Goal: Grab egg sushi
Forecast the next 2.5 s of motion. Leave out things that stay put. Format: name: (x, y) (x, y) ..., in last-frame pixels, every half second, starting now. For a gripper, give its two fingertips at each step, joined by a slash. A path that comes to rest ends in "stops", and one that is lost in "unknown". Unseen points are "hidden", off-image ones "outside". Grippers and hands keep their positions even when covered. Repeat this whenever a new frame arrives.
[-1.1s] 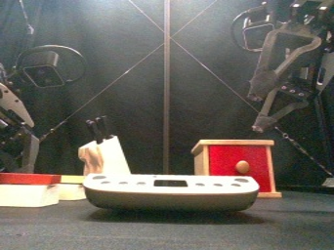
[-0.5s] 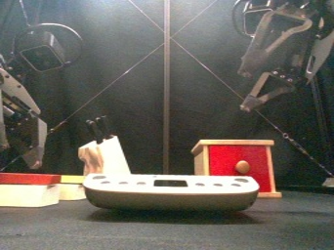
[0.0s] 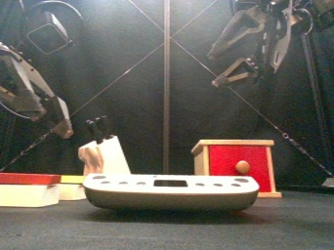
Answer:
left gripper: (37, 119)/(67, 137) (86, 138)/(91, 135) (67, 163)/(77, 160) (50, 183)/(65, 180) (46, 184)/(62, 182) (43, 185)/(58, 183)
right gripper: (210, 57)/(214, 84) (208, 63)/(210, 85) (206, 53)/(208, 76) (204, 45)/(206, 69) (205, 46)/(207, 70) (205, 48)/(208, 71)

